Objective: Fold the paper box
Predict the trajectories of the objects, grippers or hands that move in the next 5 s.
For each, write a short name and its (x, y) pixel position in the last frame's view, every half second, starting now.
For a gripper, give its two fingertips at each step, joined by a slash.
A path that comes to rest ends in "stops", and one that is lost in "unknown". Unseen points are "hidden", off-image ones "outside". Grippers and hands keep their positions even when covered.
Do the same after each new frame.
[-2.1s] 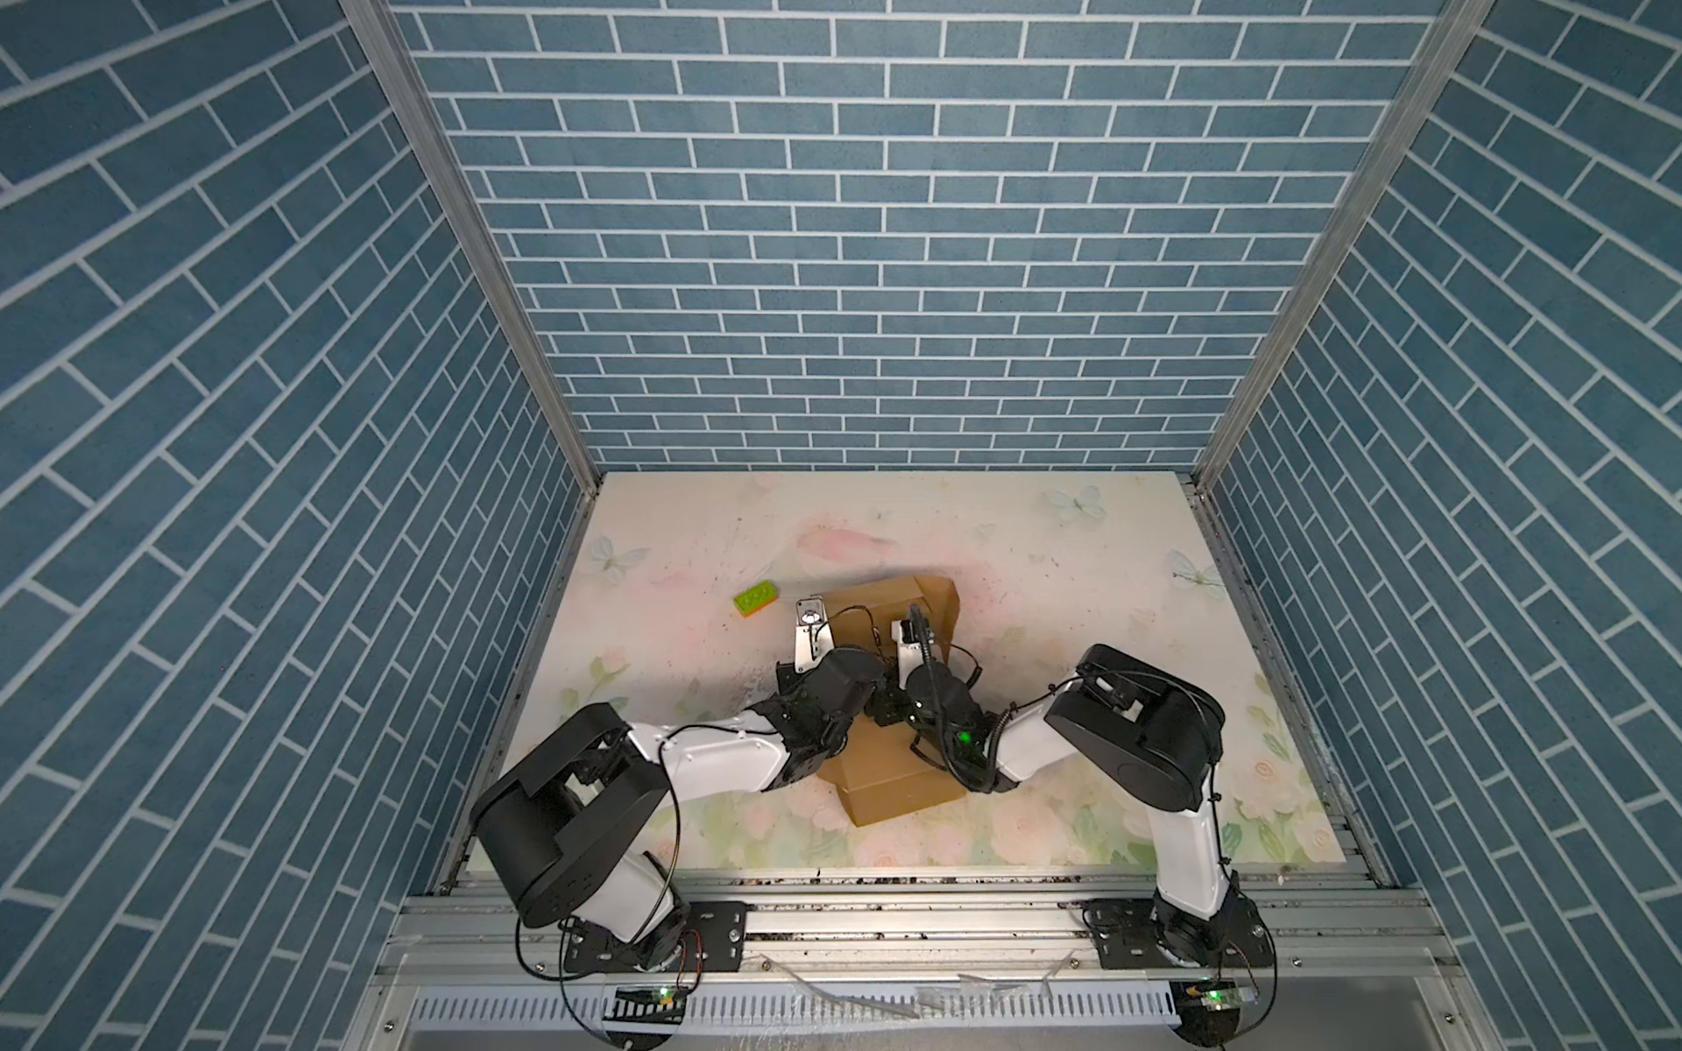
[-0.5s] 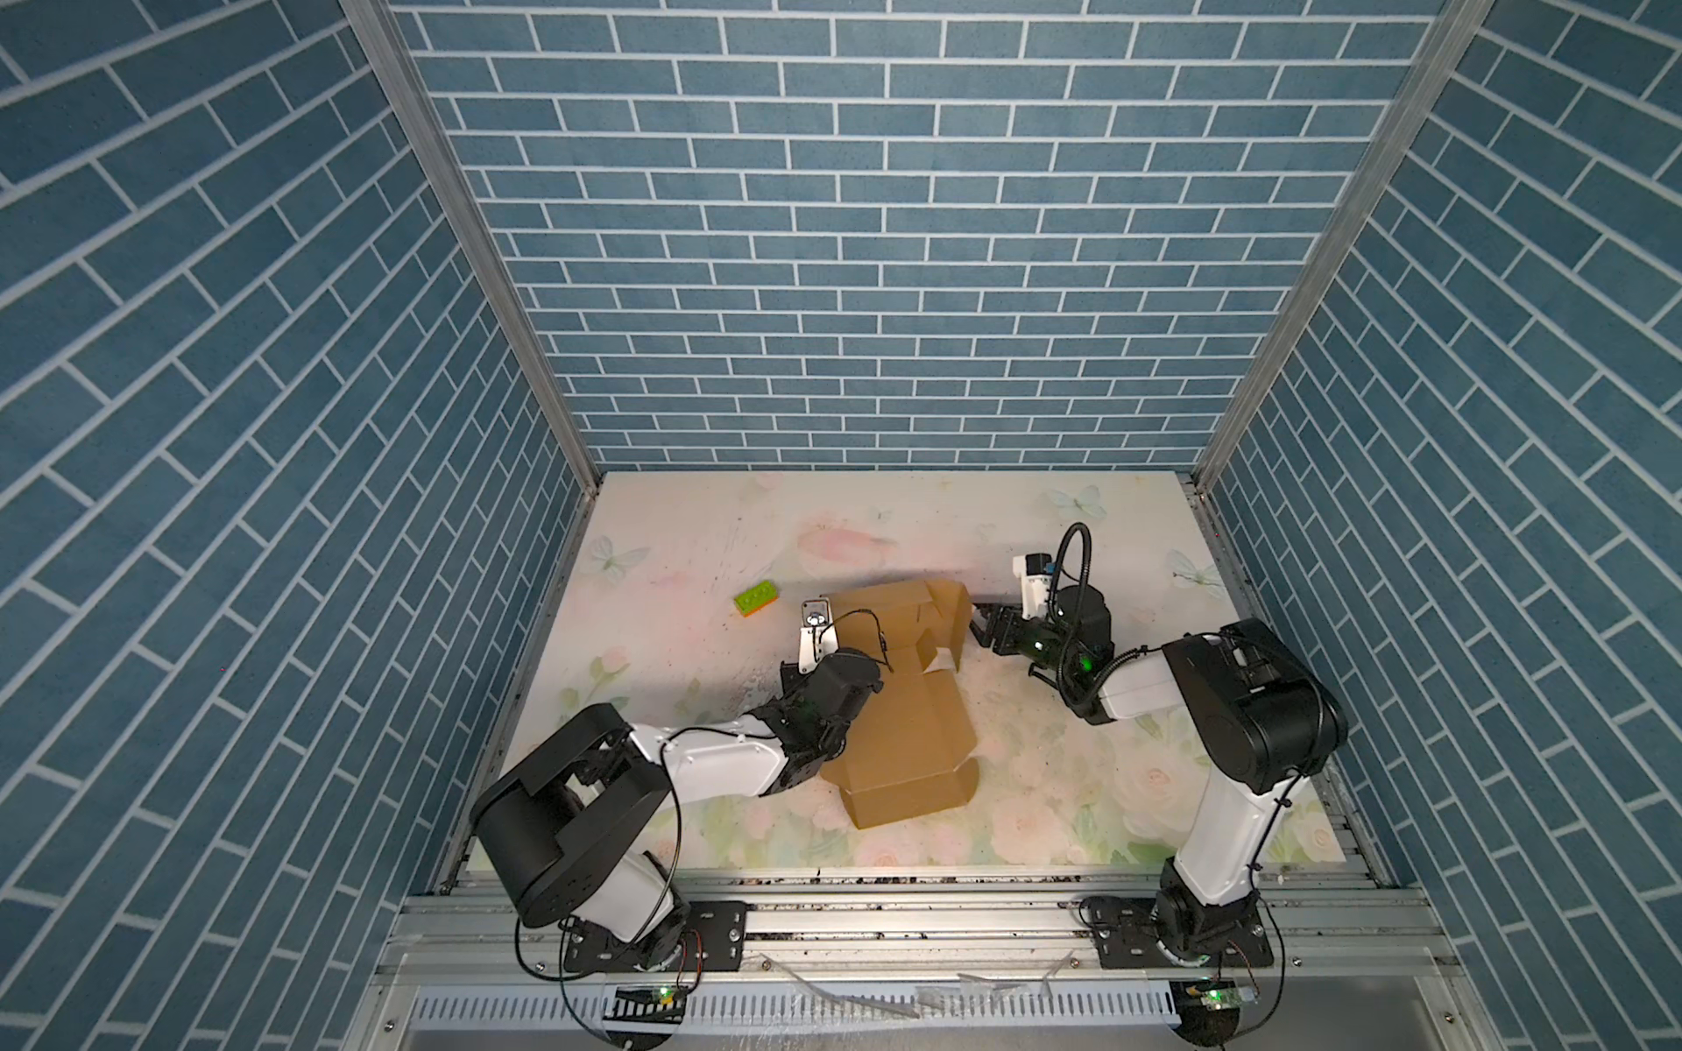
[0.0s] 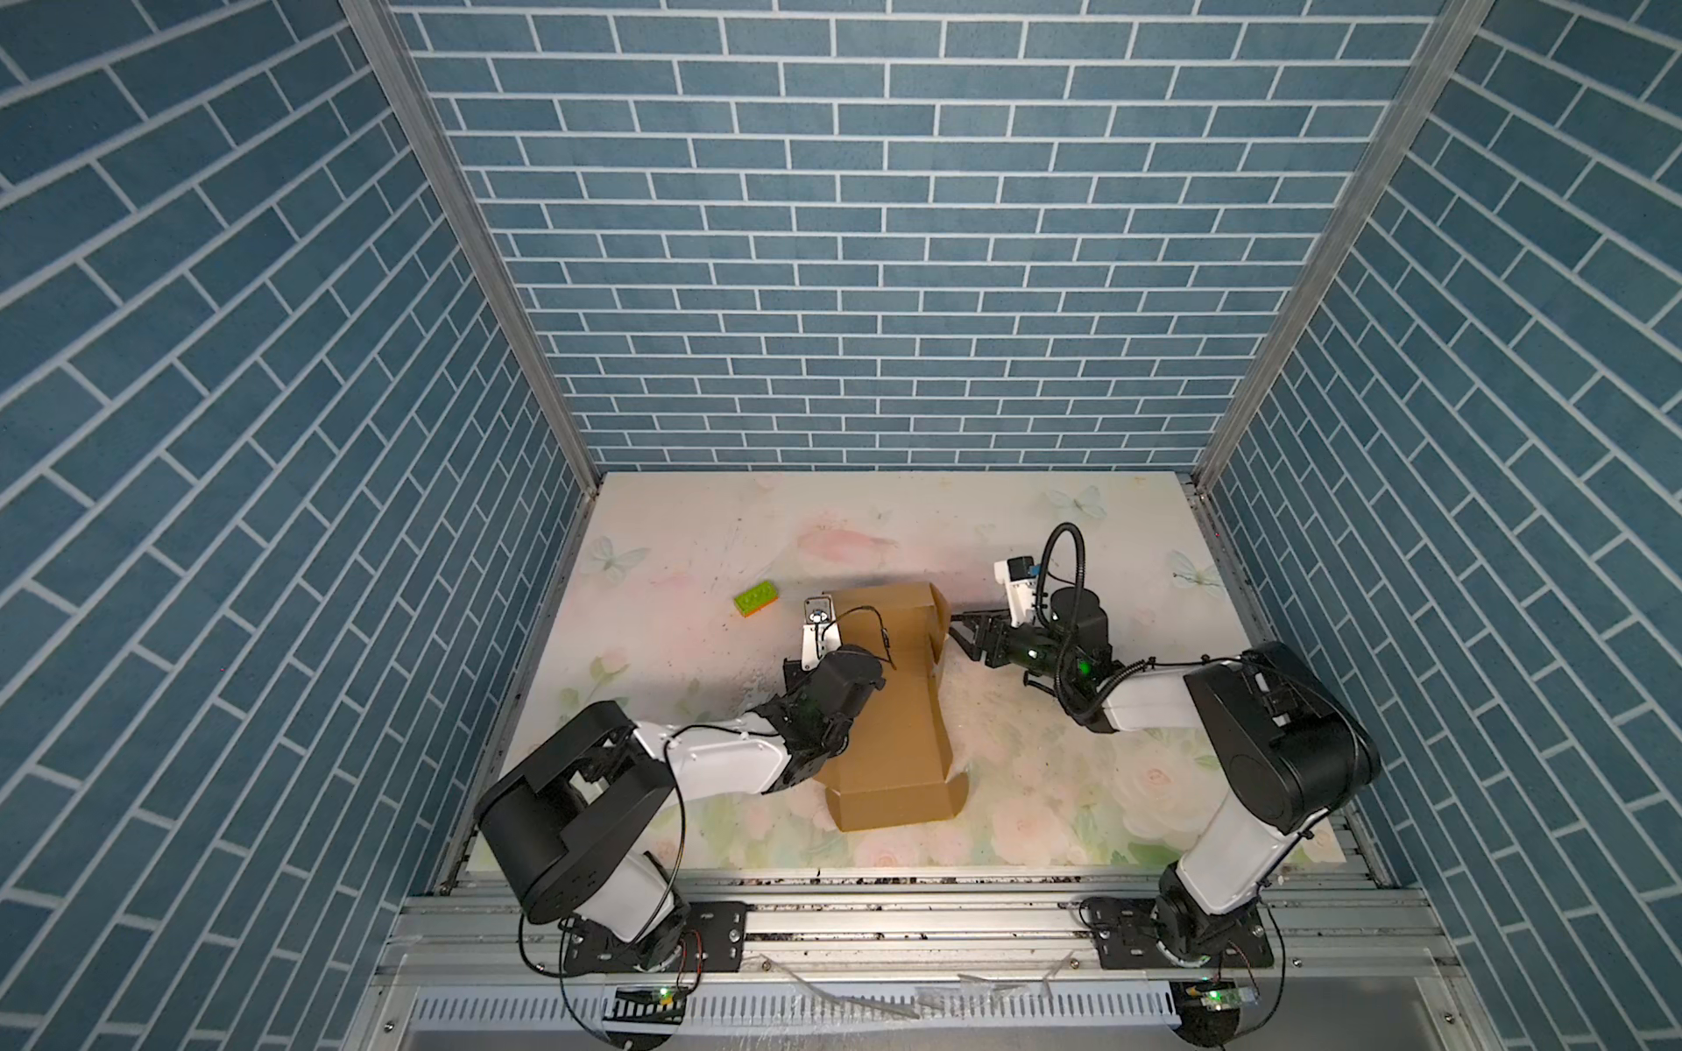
brown cardboard box: (886, 707) (873, 720) (867, 716) (873, 717) (893, 704) (898, 700) (904, 695) (912, 691) (922, 680) stops
robot's left gripper: (826, 638)/(831, 637) (827, 640)/(832, 640) (825, 629)/(830, 628) (832, 627)/(837, 627) (836, 617)/(841, 616) stops
robot's right gripper: (943, 620)/(962, 618) (936, 638)/(954, 631) (935, 643)/(951, 631) (935, 639)/(949, 626) (934, 641)/(947, 626) (924, 643)/(940, 626) (924, 616)/(943, 599) (925, 606)/(945, 591) (924, 593)/(943, 580) (931, 580)/(941, 574) (938, 569)/(939, 568)

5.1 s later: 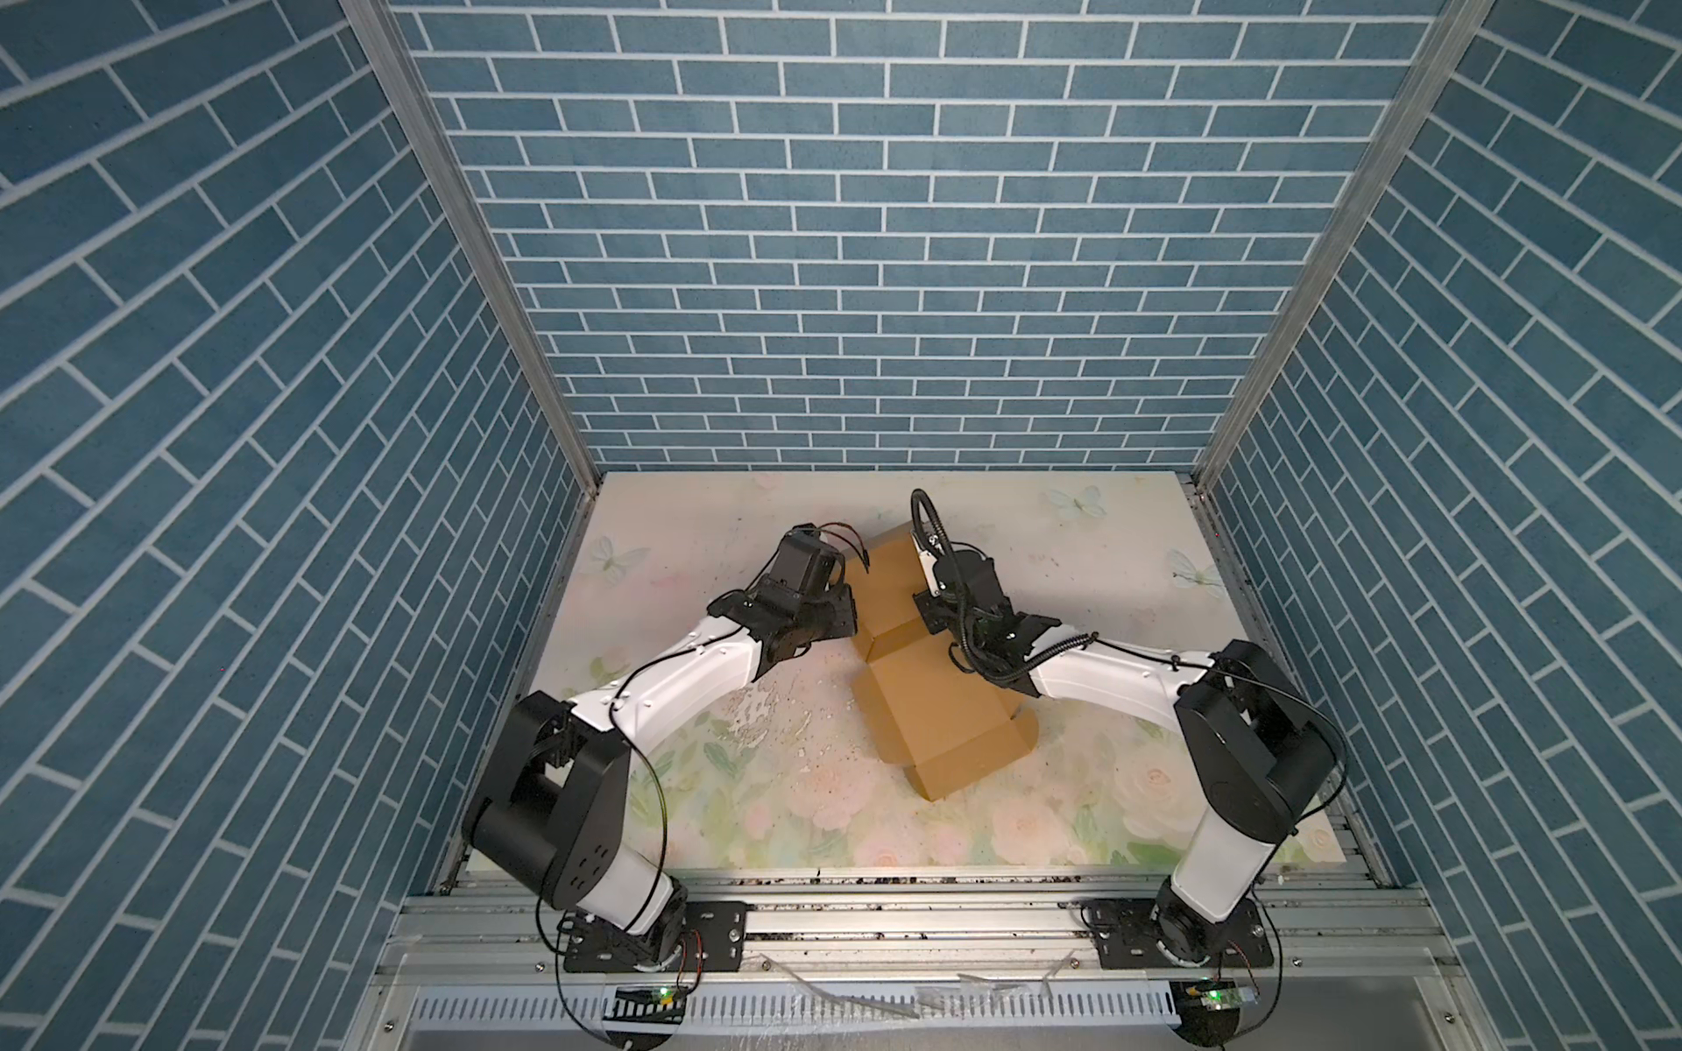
brown cardboard box: (930, 670) (933, 667) (912, 688) (909, 688) (909, 688) (909, 686) (903, 692) (897, 698) (892, 703) (896, 721) (898, 727)
robot's left gripper: (841, 609)/(847, 609) (843, 614)/(848, 613) (840, 617)/(846, 616) (837, 619)/(844, 619) (836, 620)/(843, 620) (833, 622)/(850, 620) (831, 617)/(853, 615) (835, 612)/(850, 611) (842, 608)/(852, 609) (850, 630)/(861, 634) (851, 649)/(861, 654)
robot's right gripper: (938, 568)/(939, 567) (936, 565)/(937, 565) (925, 585)/(941, 576) (931, 599)/(954, 589) (939, 612)/(951, 608) (947, 602)/(948, 602) (943, 614)/(944, 614) (940, 622)/(941, 622) (943, 634)/(944, 634) (952, 659)/(953, 659) (955, 680)/(955, 680)

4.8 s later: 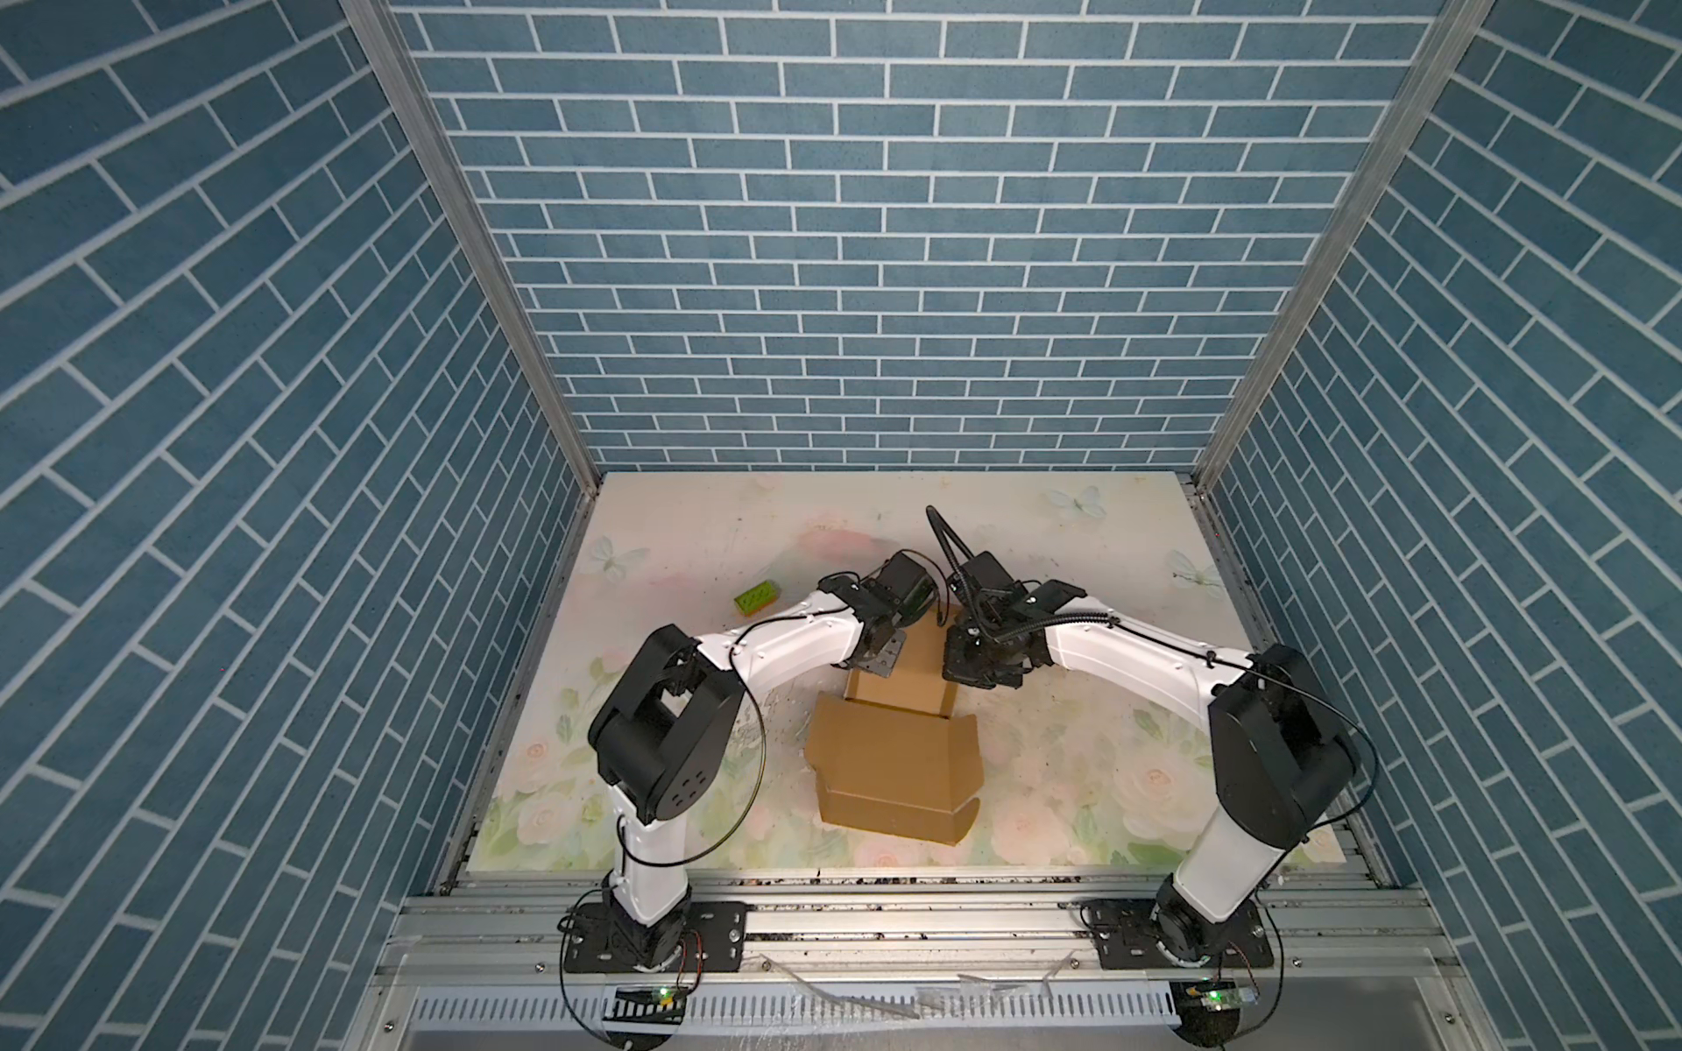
robot's left gripper: (854, 644)/(865, 649) (846, 647)/(856, 652) (843, 646)/(853, 652) (835, 618)/(873, 629) (838, 633)/(877, 642) (832, 633)/(859, 637) (844, 642)/(857, 645) (848, 653)/(854, 655) (853, 690)/(863, 693) stops

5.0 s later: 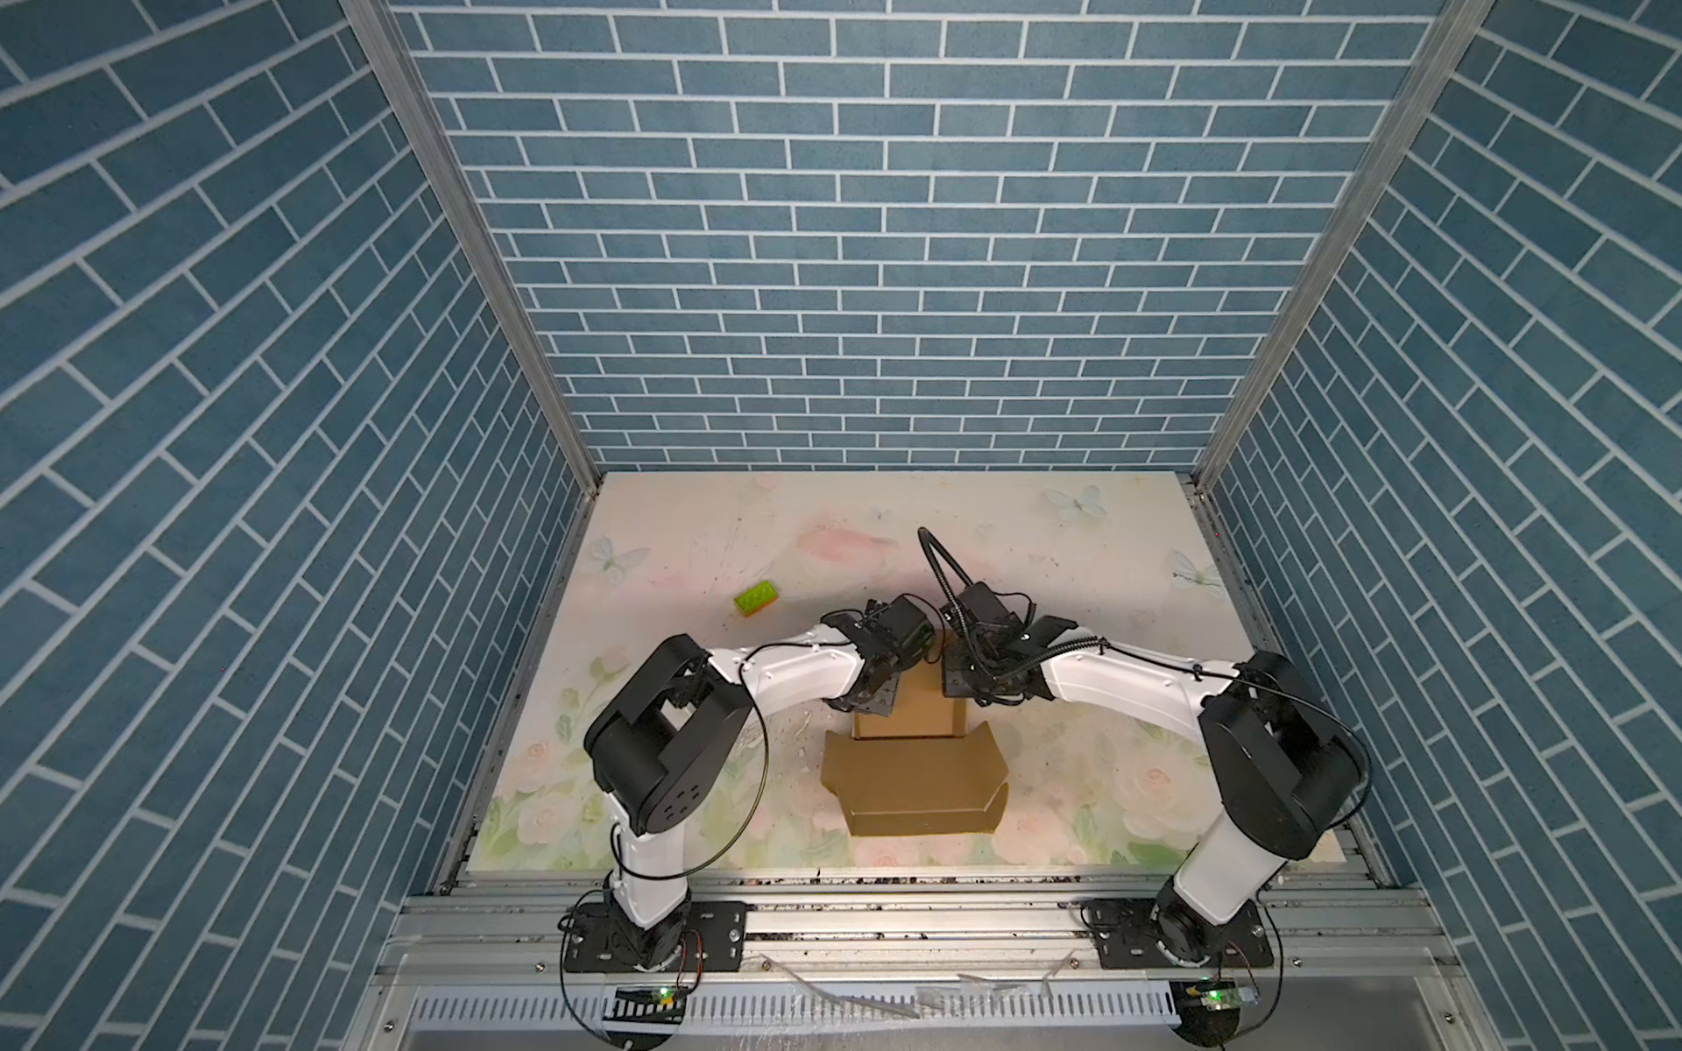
robot's left gripper: (849, 691)/(858, 693) (841, 667)/(874, 672) (850, 672)/(883, 675) (860, 680)/(875, 681) (861, 673)/(865, 674) (855, 679)/(858, 680) (852, 678)/(855, 679) (839, 674)/(870, 677) (825, 669)/(865, 668) (797, 640)/(844, 631) (816, 642)/(861, 642)

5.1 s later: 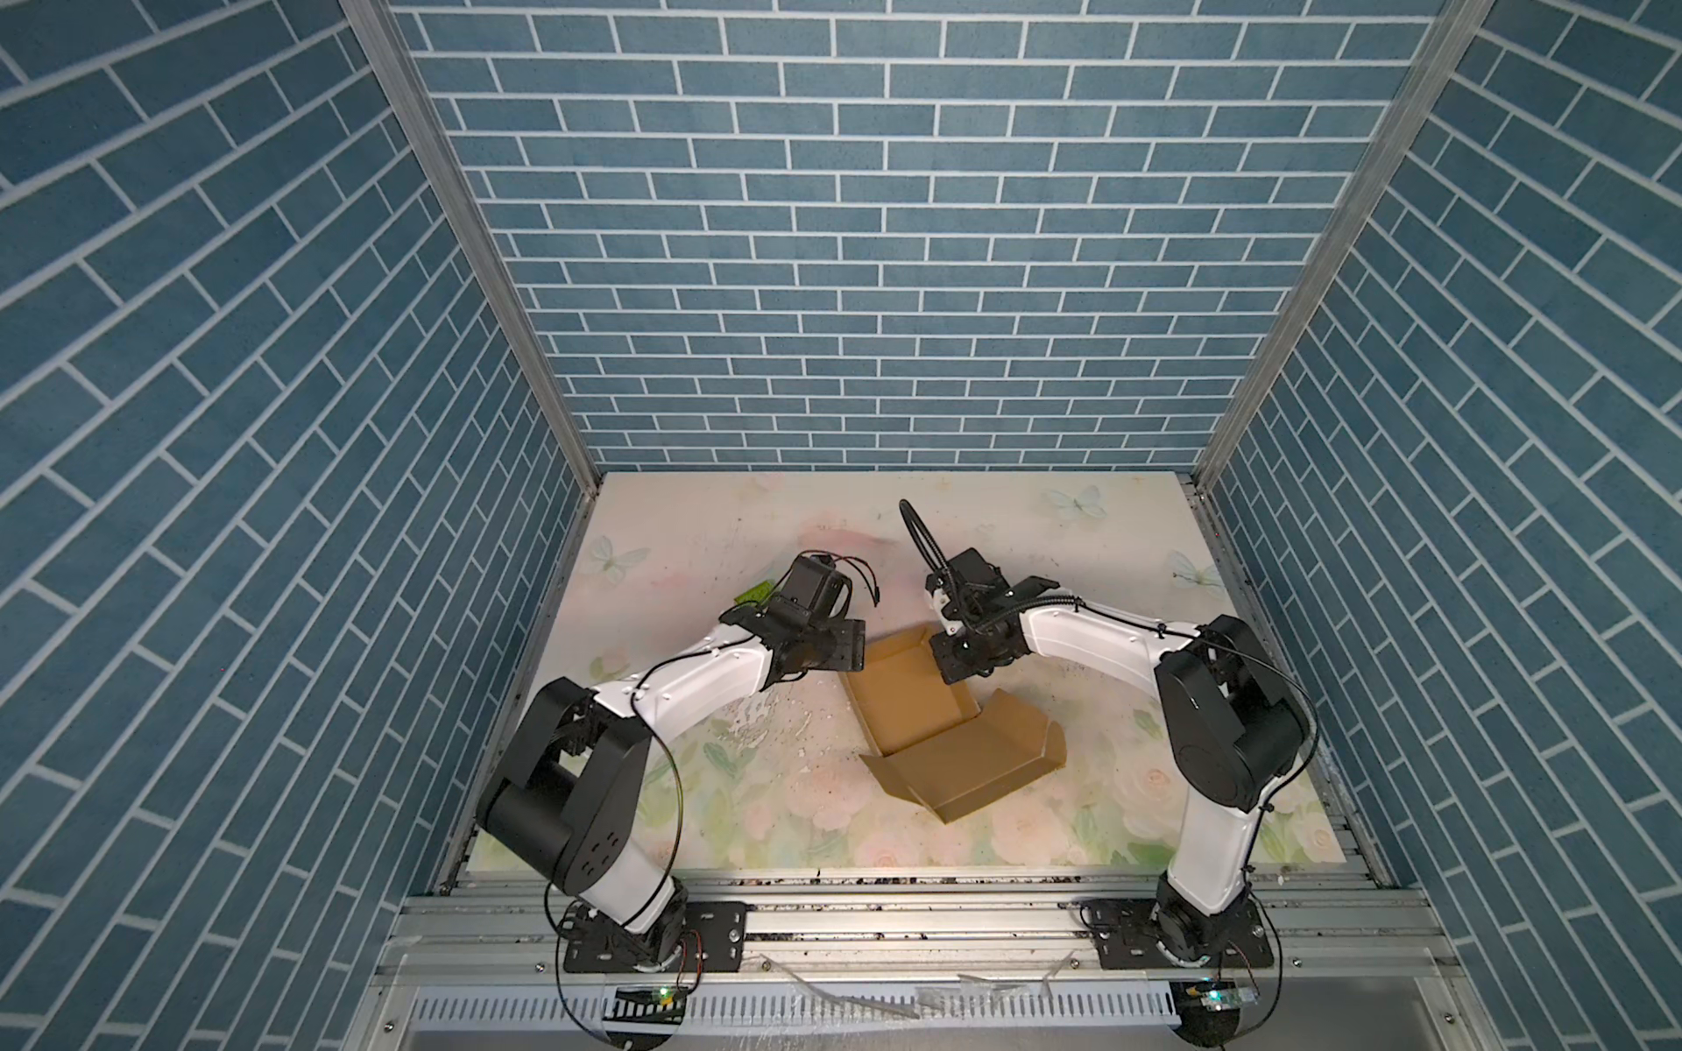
brown cardboard box: (943, 723) (946, 717) (938, 707) (938, 707) (939, 705) (942, 693) (947, 663) (951, 633) stops
robot's left gripper: (817, 643)/(862, 645) (808, 640)/(856, 646) (810, 624)/(857, 638) (852, 613)/(889, 640) (861, 633)/(878, 648) (863, 638)/(870, 643) (847, 636)/(855, 638) (837, 635)/(846, 636) (837, 633)/(846, 633) (836, 632)/(846, 632) (820, 619)/(856, 620)
robot's right gripper: (947, 664)/(948, 664) (940, 650)/(945, 648) (923, 633)/(945, 624) (955, 591)/(983, 583) (985, 592)/(1014, 587) (1007, 589)/(1038, 587) (1043, 560)/(1078, 564) (1055, 568)/(1088, 577) (1039, 583)/(1067, 593) (1033, 604)/(1050, 611) (1038, 600)/(1039, 600)

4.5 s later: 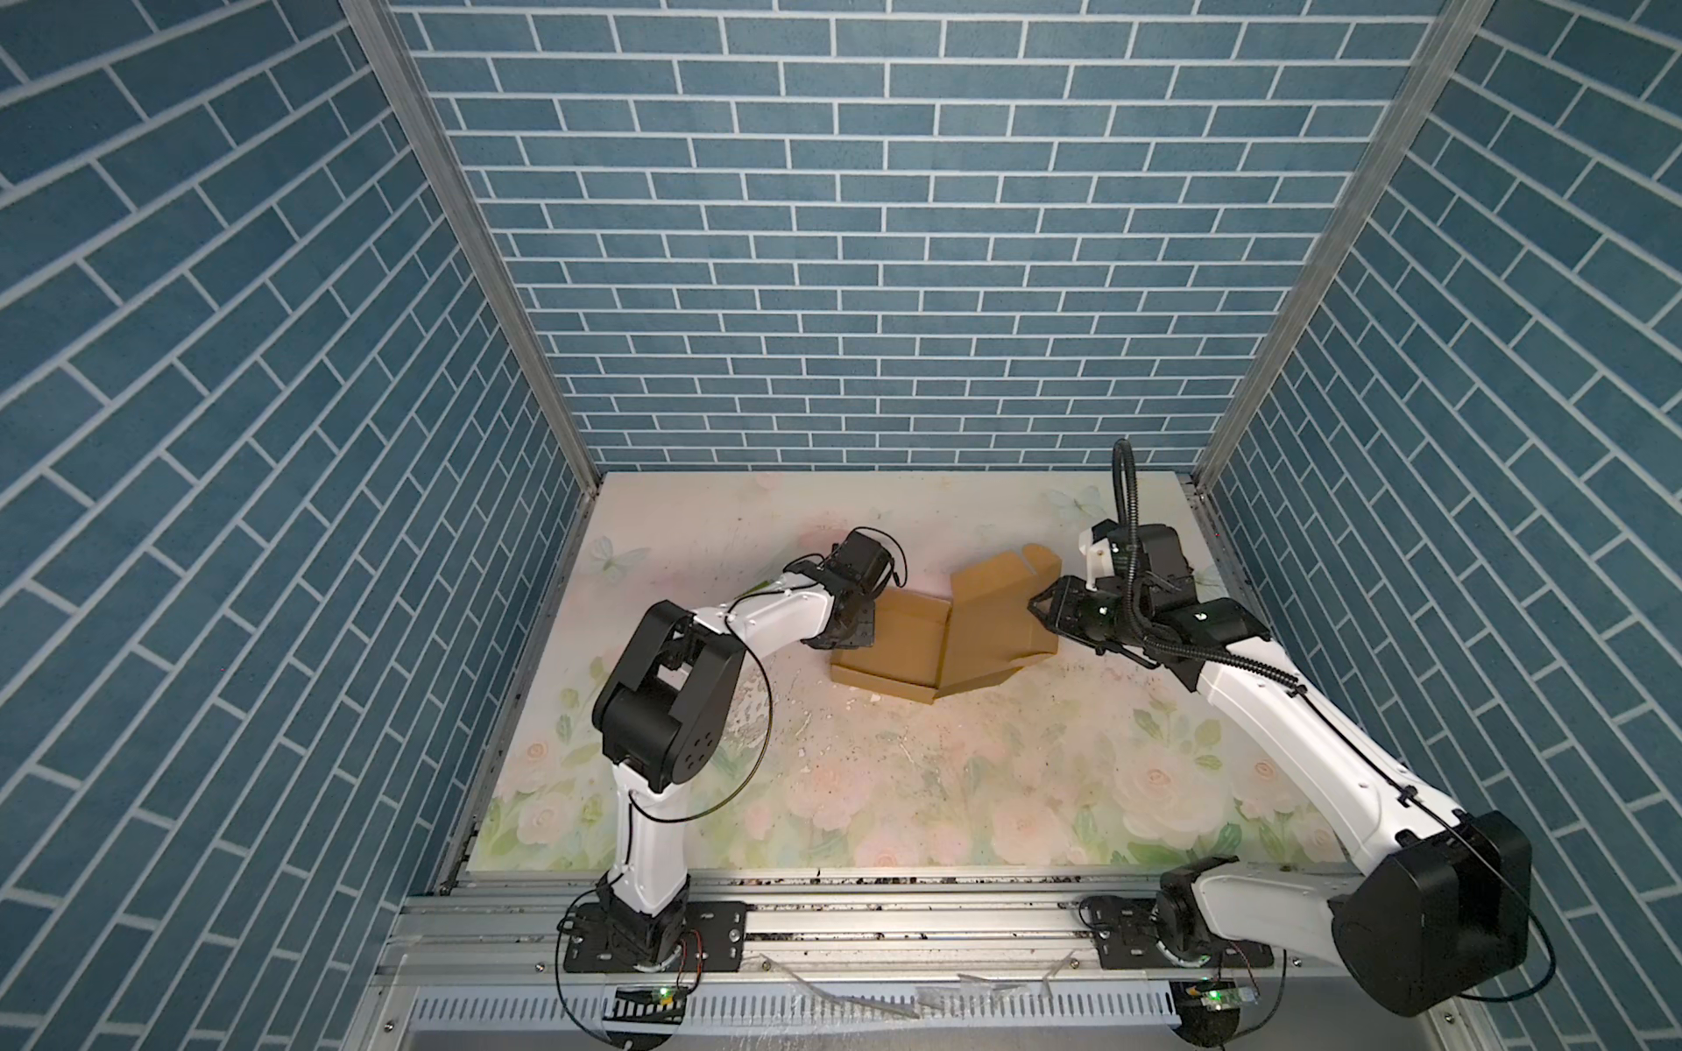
robot's left gripper: (836, 632)/(846, 632) (820, 619)/(856, 620) (783, 595)/(836, 593) (718, 618)/(776, 597) (723, 611)/(774, 582) (729, 608)/(774, 579) (736, 613)/(776, 588) (735, 607)/(769, 589) (767, 590)/(807, 574) (840, 629)/(882, 624) (846, 645)/(888, 640)

